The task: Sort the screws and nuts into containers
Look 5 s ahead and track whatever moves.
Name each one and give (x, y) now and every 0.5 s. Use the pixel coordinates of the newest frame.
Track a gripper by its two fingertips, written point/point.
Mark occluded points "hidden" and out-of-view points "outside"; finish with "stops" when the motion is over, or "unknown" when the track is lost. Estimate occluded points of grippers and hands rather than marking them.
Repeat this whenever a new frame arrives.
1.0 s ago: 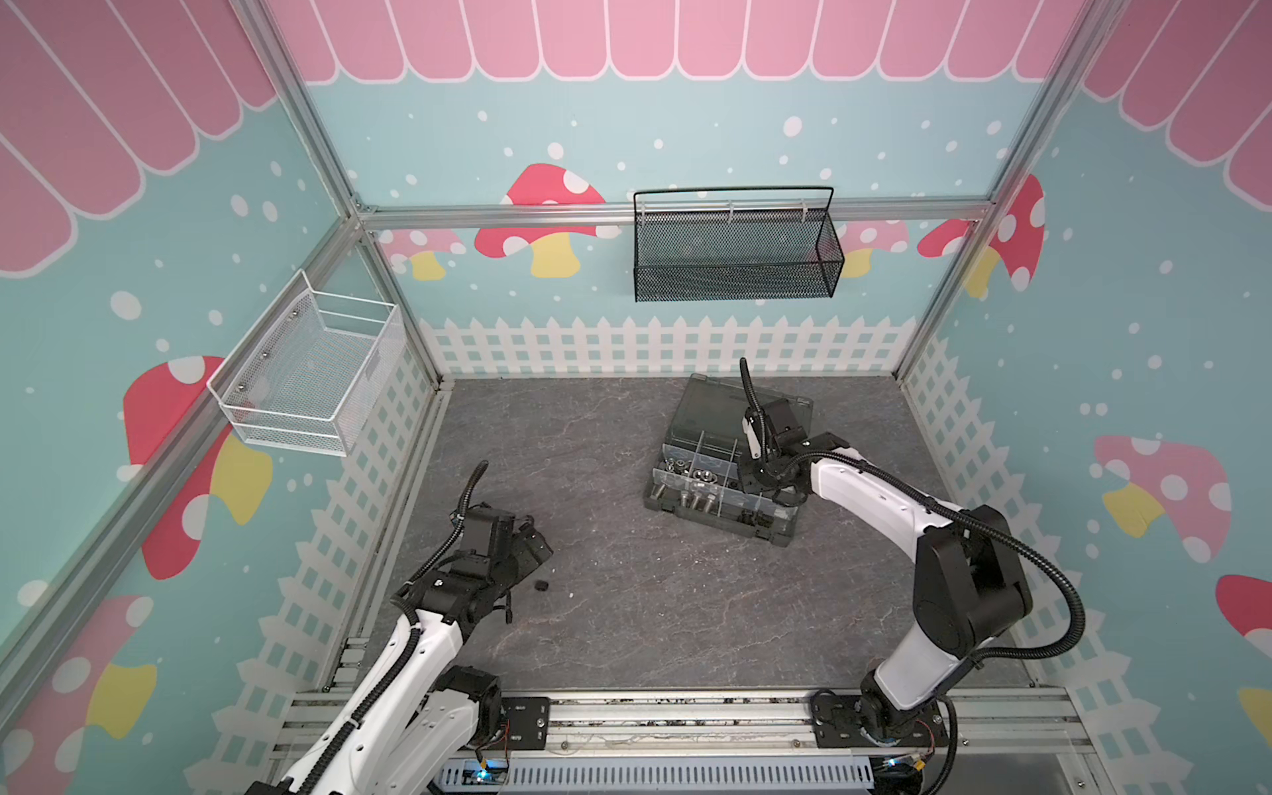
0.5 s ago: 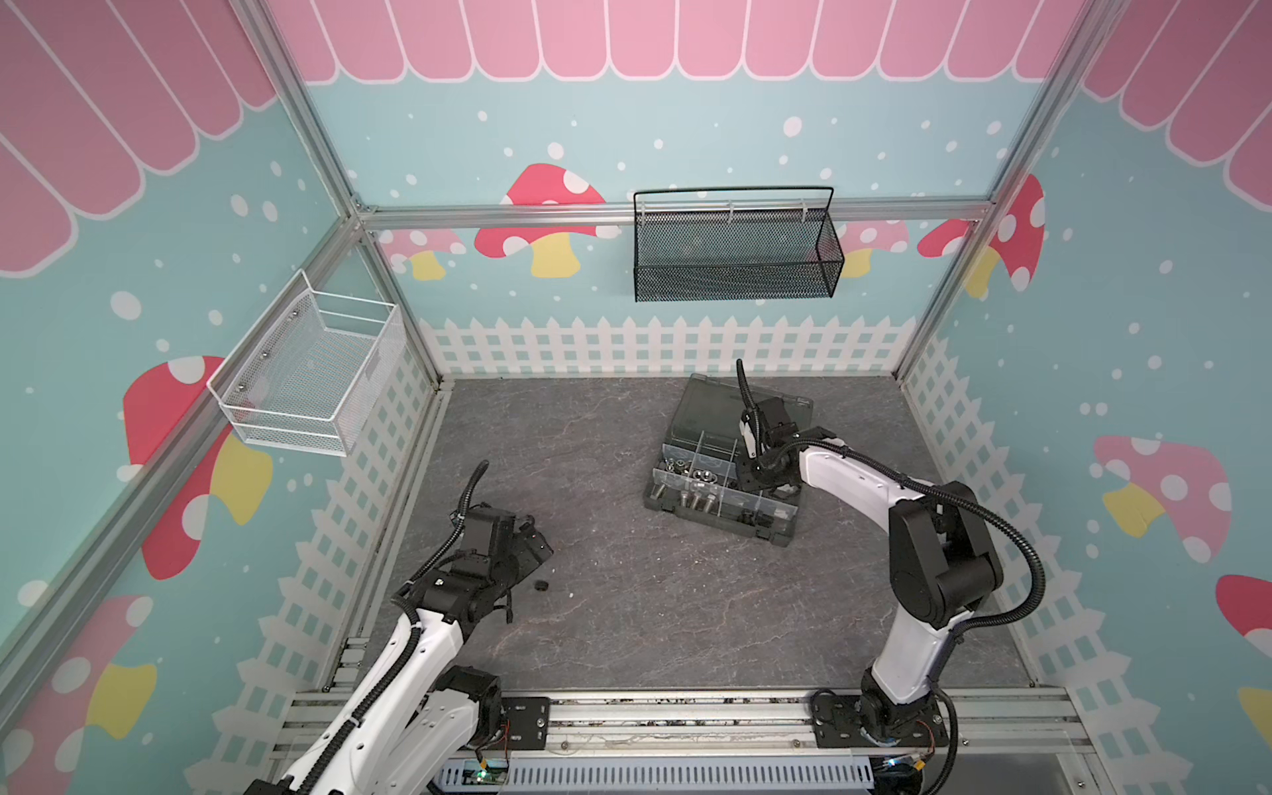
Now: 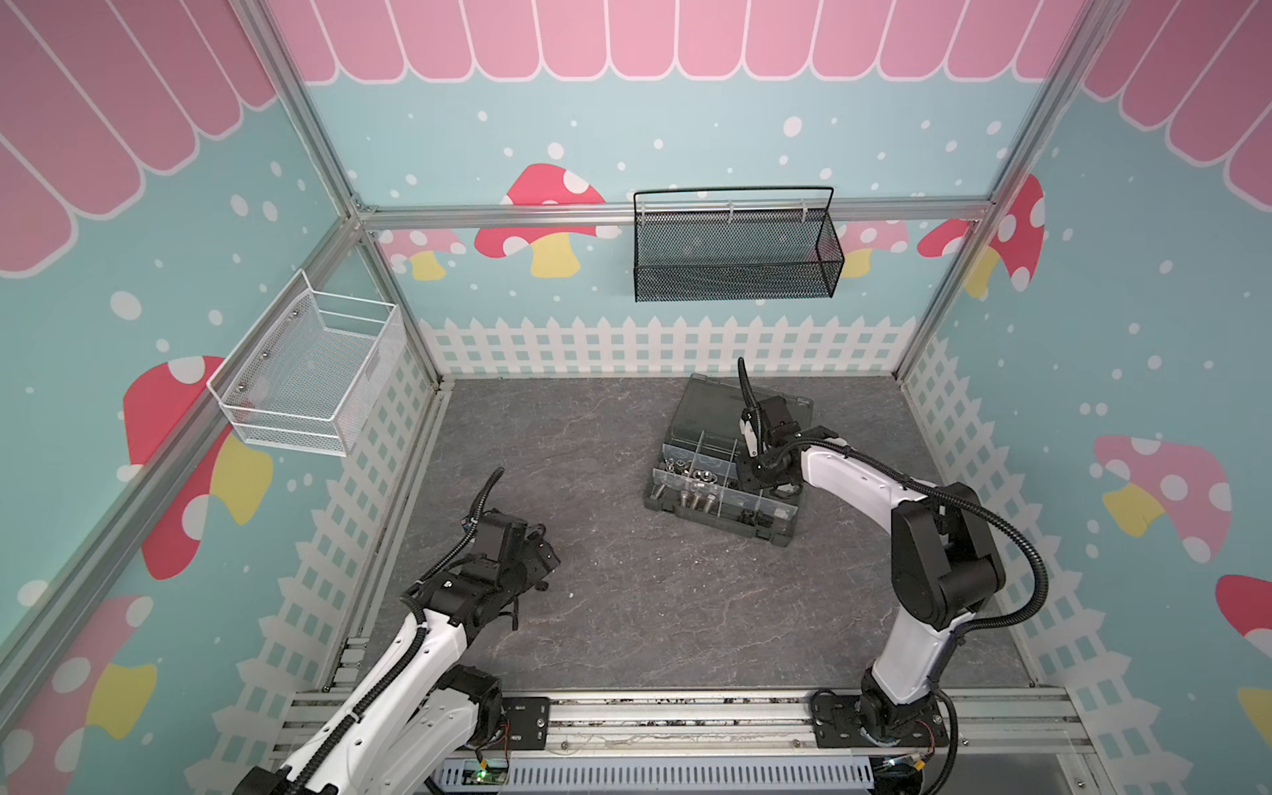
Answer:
robot's left gripper: (510, 579)/(549, 549) (527, 605)/(561, 580) (532, 598)/(558, 578) (536, 590)/(555, 575) (536, 586)/(551, 573) (537, 591)/(550, 582) (540, 587)/(547, 582) (548, 573)/(549, 572) (552, 570)/(554, 569) (614, 520)/(616, 519) (733, 466)/(734, 466)
robot's right gripper: (740, 477)/(760, 473) (752, 486)/(788, 481) (750, 487)/(797, 482) (751, 487)/(798, 483) (752, 489)/(798, 484) (751, 489)/(798, 485) (751, 490)/(798, 486) (752, 493)/(799, 491) (753, 492)/(800, 490) (757, 505)/(805, 504) (780, 517)/(831, 522)

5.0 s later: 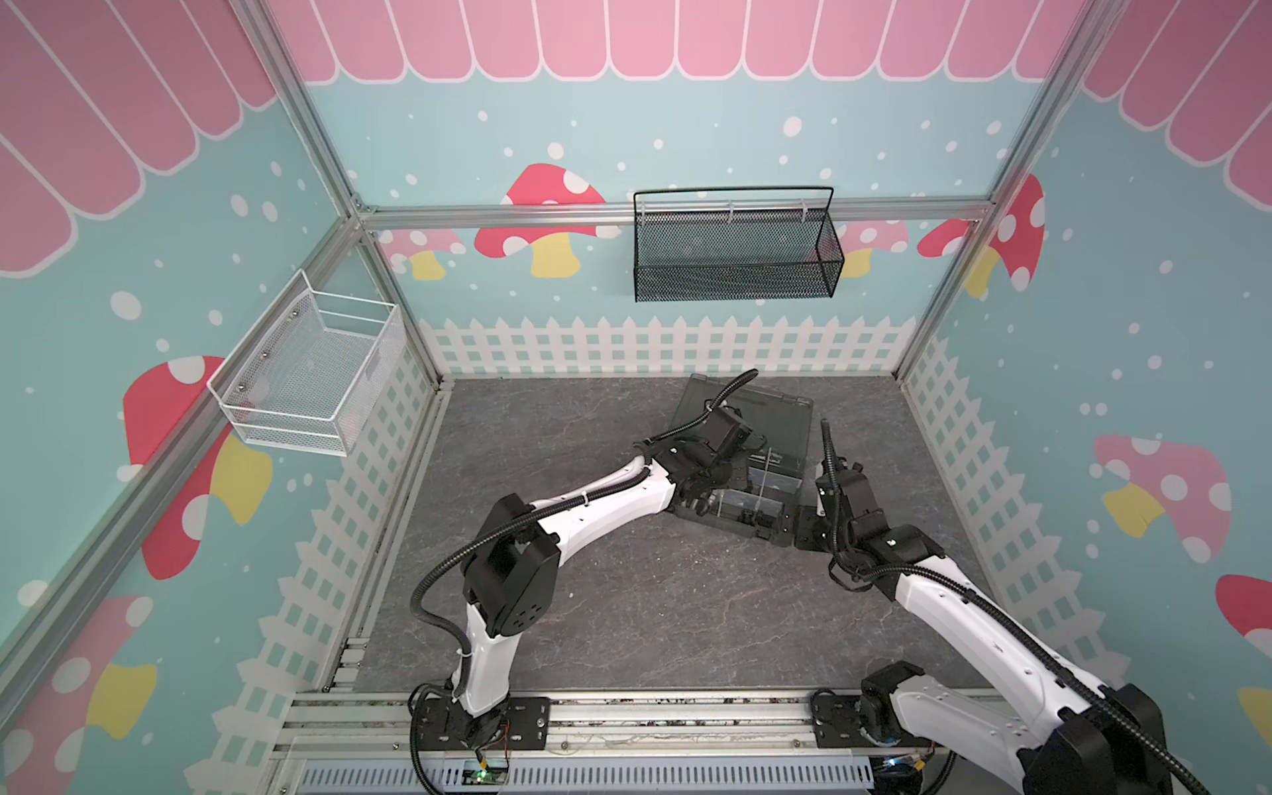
robot's left gripper: (733, 466)/(734, 466) (751, 476)/(753, 476) (746, 472)/(764, 473) (712, 463)/(751, 465) (607, 468)/(661, 465) (481, 504)/(536, 482) (435, 524)/(488, 494) (454, 498)/(506, 479) (469, 488)/(518, 475) (489, 468)/(536, 464) (492, 470)/(538, 467)
robot's right gripper: (780, 517)/(831, 522) (792, 517)/(844, 526) (796, 517)/(848, 527) (801, 515)/(853, 527) (816, 503)/(870, 518) (829, 494)/(884, 510) (835, 484)/(891, 500) (863, 481)/(919, 500) (877, 487)/(932, 508) (870, 492)/(924, 510) (832, 484)/(884, 486)

